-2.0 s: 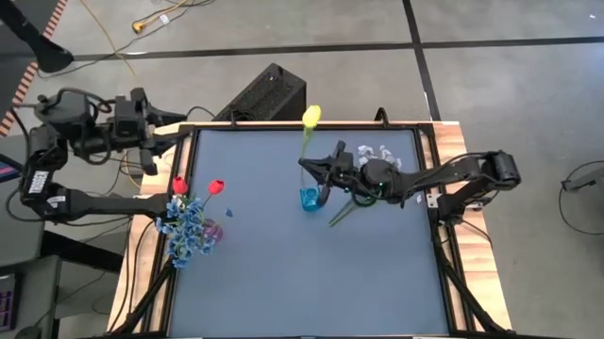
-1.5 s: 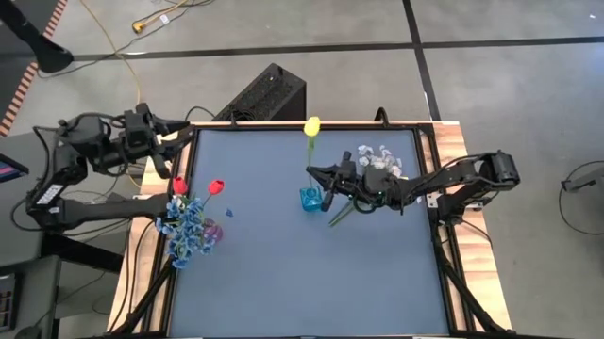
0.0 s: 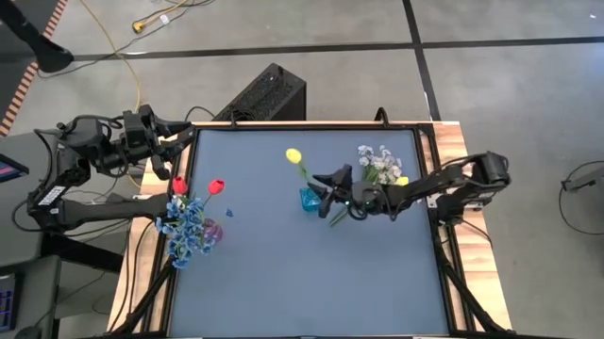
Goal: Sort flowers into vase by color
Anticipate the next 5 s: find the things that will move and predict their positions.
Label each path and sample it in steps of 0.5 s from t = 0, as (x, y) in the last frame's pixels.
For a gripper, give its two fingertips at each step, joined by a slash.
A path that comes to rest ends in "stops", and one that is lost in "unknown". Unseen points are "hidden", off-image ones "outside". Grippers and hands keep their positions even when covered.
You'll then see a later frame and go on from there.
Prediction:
white blossom sprig: (372, 184) (372, 184) (372, 184) (373, 183) (371, 181) (367, 166) (368, 131) (360, 102) (338, 141) (311, 172) (306, 174)
yellow tulip: (379, 194) (379, 194) (379, 194) (379, 194) (377, 192) (373, 187) stops
white blossom sprig: (370, 175) (370, 175) (370, 175) (370, 175) (360, 173) (342, 168) (339, 166) (348, 175) stops
robot's left gripper: (192, 125)/(195, 136) (193, 128)/(196, 140) (196, 136)/(197, 149) (196, 136)/(198, 149) (207, 137)/(209, 150) (208, 139)/(210, 152) (208, 139)/(210, 152) (208, 139)/(209, 151) (207, 137)/(208, 149) stops
robot's right gripper: (307, 183)/(313, 176) (331, 192)/(338, 188) (366, 205)/(373, 208) (356, 197)/(366, 202) (360, 203)/(365, 206) (355, 195)/(357, 196) (357, 155)/(358, 155) (343, 129)/(344, 128) (329, 162)/(329, 161) (307, 182)/(308, 182) (305, 182)/(306, 181)

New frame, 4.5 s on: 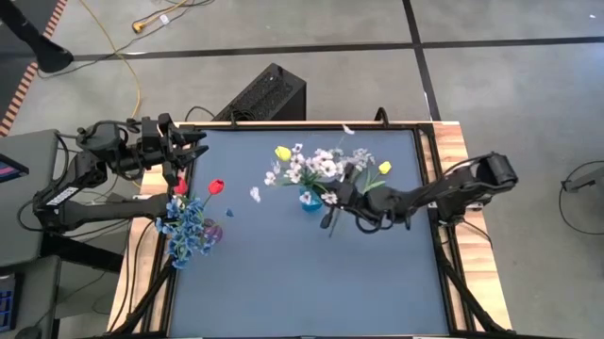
white blossom sprig: (311, 172) (306, 174) (301, 178) (301, 182) (306, 186) stops
yellow tulip: (371, 185) (371, 185) (371, 185) (371, 185) (371, 185) (371, 185) (371, 185) (371, 185) (369, 182) (379, 161) (374, 127)
robot's left gripper: (206, 135)/(208, 147) (206, 136)/(208, 146) (206, 136)/(208, 147) (206, 136)/(208, 147) (206, 136)/(207, 147) (206, 138)/(207, 149) (207, 141)/(207, 153) (208, 144)/(208, 156) stops
robot's right gripper: (307, 182)/(308, 182) (305, 182)/(306, 181) (307, 187)/(307, 186) (303, 192)/(309, 181) (320, 192)/(328, 177) (336, 180)/(343, 172) (373, 182)/(388, 186) (360, 193)/(374, 197) (364, 195)/(369, 197) (381, 185)/(381, 185) (369, 137)/(369, 137)

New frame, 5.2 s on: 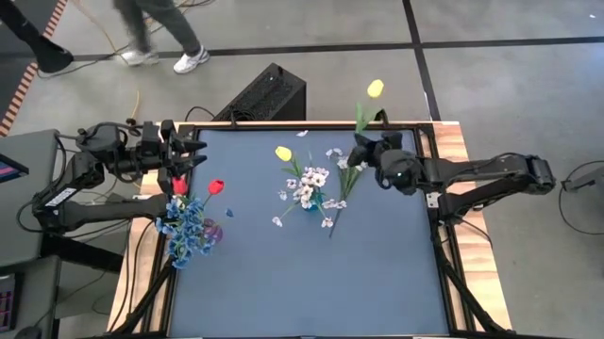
yellow tulip: (365, 113) (359, 124) (352, 131) (344, 137) (332, 152) (326, 161) (328, 165) (331, 168) (332, 167) (328, 160) (328, 160)
robot's right gripper: (357, 135)/(357, 135) (350, 140)/(350, 140) (333, 152)/(333, 152) (330, 157)/(330, 157) (323, 167)/(323, 167) (319, 179)/(319, 179) (315, 182)/(318, 177) (317, 188)/(320, 179) (341, 200)/(343, 191) (355, 192)/(363, 194) (344, 190)/(353, 192)

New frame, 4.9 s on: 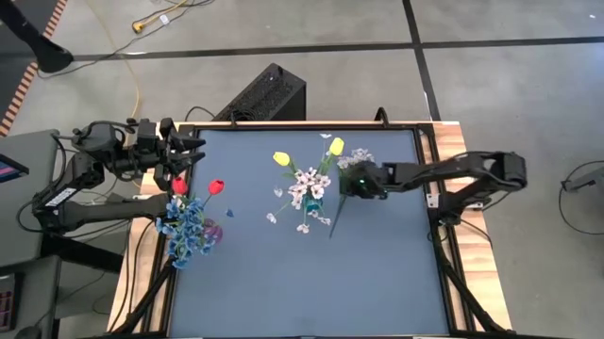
white blossom sprig: (349, 174) (353, 165) (356, 155) (381, 141) (377, 163) (376, 164) (376, 159) (389, 164) (367, 163) (353, 163) (334, 170)
robot's right gripper: (345, 190)/(354, 192) (341, 191)/(348, 193) (348, 180)/(348, 180) (372, 158)/(373, 158) (367, 173)/(368, 173) (351, 180)/(352, 180) (367, 177)/(368, 176) (365, 172)/(365, 171) (347, 167)/(347, 167) (336, 168)/(336, 167) (317, 176)/(317, 176)

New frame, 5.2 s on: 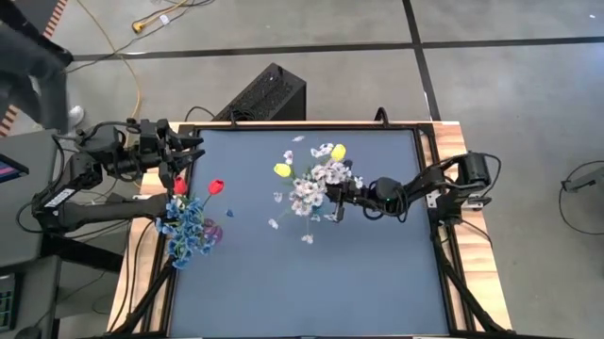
robot's left gripper: (203, 141)/(205, 151) (203, 141)/(205, 151) (204, 142)/(205, 152) (203, 142)/(205, 152) (203, 142)/(205, 153) (195, 132)/(200, 142) (200, 126)/(209, 133) (207, 144)/(212, 150) (220, 158)/(224, 163) (226, 164)/(228, 167) (226, 163)/(228, 167)
robot's right gripper: (313, 182)/(313, 182) (314, 180)/(315, 177) (313, 184)/(316, 175) (331, 191)/(333, 182) (356, 190)/(357, 181) (368, 199)/(368, 199) (370, 198)/(370, 197) (371, 199)/(371, 198) (376, 192)/(376, 192) stops

